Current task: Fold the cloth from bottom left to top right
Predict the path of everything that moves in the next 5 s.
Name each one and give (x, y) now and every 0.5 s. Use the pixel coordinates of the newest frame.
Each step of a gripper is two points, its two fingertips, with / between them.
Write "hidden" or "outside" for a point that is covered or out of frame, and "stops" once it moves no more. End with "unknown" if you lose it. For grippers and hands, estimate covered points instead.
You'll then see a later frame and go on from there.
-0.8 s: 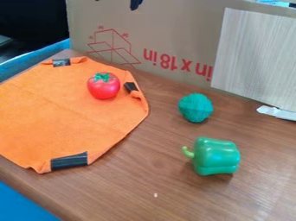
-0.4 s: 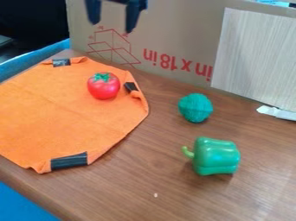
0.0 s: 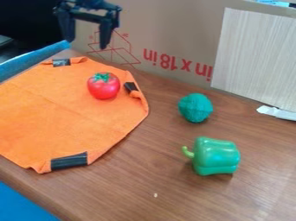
orange cloth with black tape: (63, 111) (63, 111) (63, 111) (63, 111) (63, 111) (63, 111) (63, 111) (64, 111) (65, 112) (76, 112) (83, 108)
black robot gripper: (69, 42)/(103, 49) (30, 55)/(65, 60) (8, 72)/(43, 76) (0, 90)/(23, 93) (0, 102)/(6, 105) outside outside outside (0, 105)/(0, 106) (35, 77)/(40, 78) (70, 67)/(75, 68)

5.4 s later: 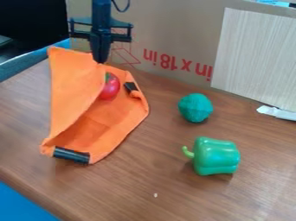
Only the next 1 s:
orange cloth with black tape: (89, 105) (93, 103) (97, 101)
black robot gripper: (98, 62)/(103, 63) (109, 66)/(113, 67) (120, 70)/(124, 71)

